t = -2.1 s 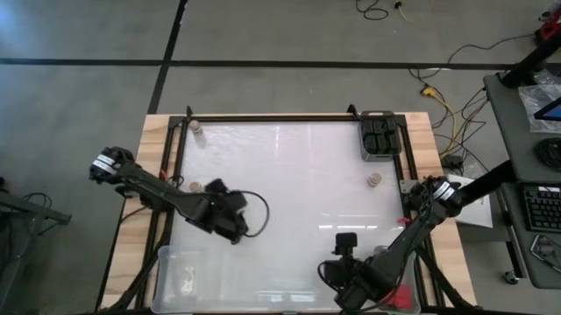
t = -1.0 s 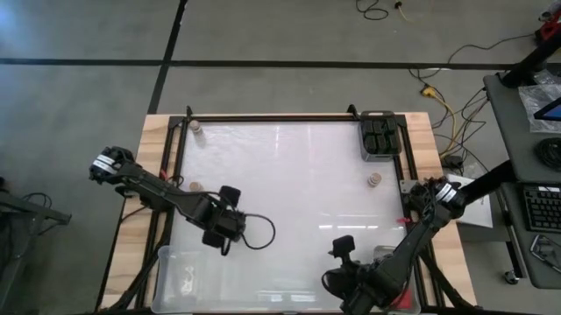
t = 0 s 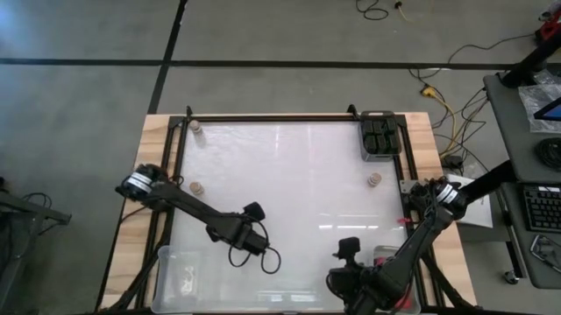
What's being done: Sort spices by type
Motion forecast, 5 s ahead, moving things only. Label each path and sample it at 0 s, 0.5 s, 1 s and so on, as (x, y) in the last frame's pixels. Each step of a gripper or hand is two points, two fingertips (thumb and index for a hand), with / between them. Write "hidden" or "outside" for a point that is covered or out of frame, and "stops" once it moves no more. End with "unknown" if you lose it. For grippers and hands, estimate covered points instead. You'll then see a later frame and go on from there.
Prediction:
robot's left gripper: (247, 211)/(232, 218) (260, 222)/(246, 232) (257, 220)/(244, 231) (263, 211)/(253, 223) (258, 212)/(249, 225) (255, 210)/(247, 224) (256, 211)/(249, 224) (256, 213)/(250, 224) (256, 220)/(252, 229) (227, 262)/(224, 274) (195, 270)/(195, 282)

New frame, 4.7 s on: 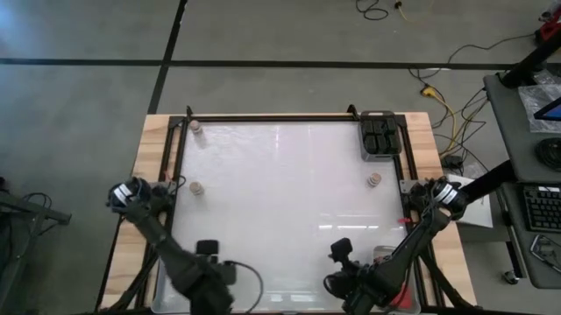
human hand: outside outside outside (70, 116)/(75, 123) (29, 78)/(43, 83) outside outside outside outside outside outside
robot's left gripper: (211, 270)/(210, 282) (188, 268)/(188, 280) (187, 262)/(187, 273) (192, 265)/(191, 276) (196, 264)/(196, 275) (196, 263)/(196, 274) (196, 264)/(196, 276) (195, 262)/(196, 275) (195, 262)/(196, 277) (192, 261)/(194, 277) (208, 228)/(211, 244)
robot's right gripper: (335, 273)/(330, 257) (331, 268)/(327, 254) (329, 270)/(324, 255) (326, 273)/(322, 257) (326, 273)/(322, 258) (326, 274)/(322, 257) (326, 274)/(321, 258) (326, 274)/(321, 259) (326, 275)/(321, 258) (325, 275)/(320, 258) (323, 279)/(317, 260)

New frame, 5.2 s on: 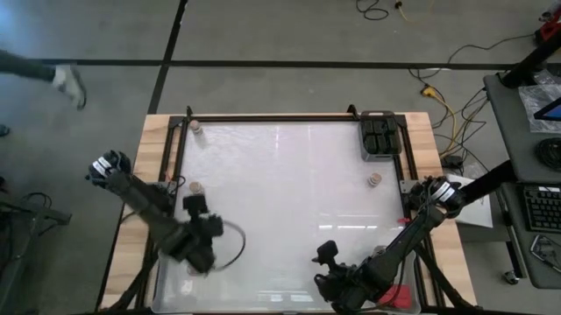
human hand: outside outside outside outside (32, 50)/(43, 54) (20, 108)/(18, 116) outside outside outside outside outside
robot's left gripper: (209, 212)/(211, 227) (199, 185)/(198, 199) (193, 178)/(190, 190) (196, 180)/(193, 193) (198, 180)/(196, 192) (196, 182)/(193, 194) (195, 184)/(194, 192) (194, 192)/(194, 201) (193, 244)/(194, 255) (167, 265)/(167, 277) (172, 266)/(172, 277)

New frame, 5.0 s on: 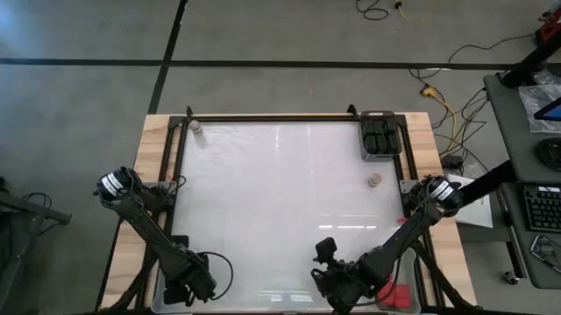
robot's left gripper: (172, 266)/(172, 277) (178, 265)/(177, 276) (180, 263)/(178, 276) (177, 261)/(175, 276) (193, 239)/(193, 253) (214, 181)/(218, 192) (203, 143)/(212, 146) (189, 133)/(202, 132) (191, 122)/(206, 120) stops
robot's right gripper: (319, 275)/(314, 260) (319, 275)/(314, 260) (319, 275)/(314, 260) (319, 276)/(314, 259) (320, 277)/(313, 258) (321, 278)/(314, 260) (323, 277)/(317, 259) (325, 257)/(319, 238) (328, 224)/(323, 206) (341, 224)/(336, 204) (344, 220)/(341, 200)

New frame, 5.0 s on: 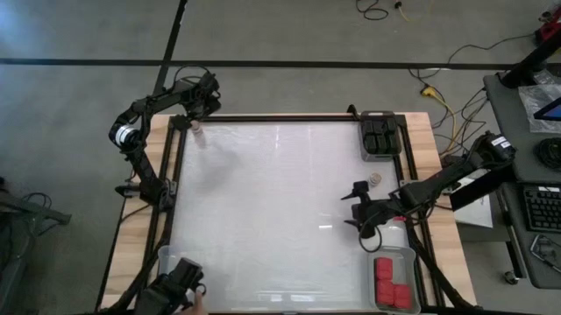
small spice jar: (195, 128) (195, 128) (196, 128) (199, 130) (206, 134) (213, 136) (216, 138) (219, 139) (220, 139) (220, 139) hidden
robot's left gripper: (191, 125)/(203, 117) (190, 128)/(201, 119) (194, 128)/(200, 122) (196, 129)/(202, 124) (200, 131)/(208, 128) (213, 136)/(221, 134) (212, 136)/(221, 137) (209, 137)/(224, 139) (214, 140)/(228, 142) (215, 139)/(223, 141) (225, 145)/(233, 149)

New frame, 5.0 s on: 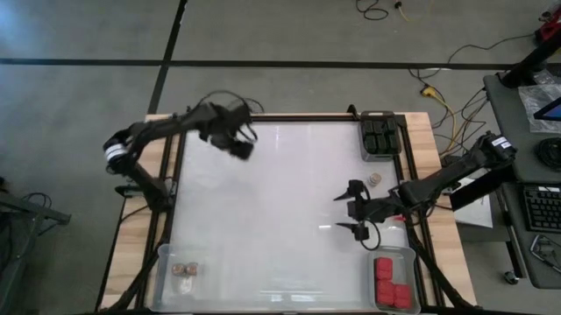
robot's left gripper: (228, 148)/(235, 151) (223, 221)/(227, 230) (198, 266)/(204, 273) (180, 294)/(189, 299) (168, 285)/(178, 290) (175, 288)/(184, 292) (178, 284)/(188, 288) (183, 284)/(192, 288) (183, 282)/(194, 287) (181, 285)/(191, 291) (168, 278)/(178, 286)
robot's right gripper: (336, 222)/(334, 201) (330, 230)/(327, 207) (335, 243)/(330, 219) stops

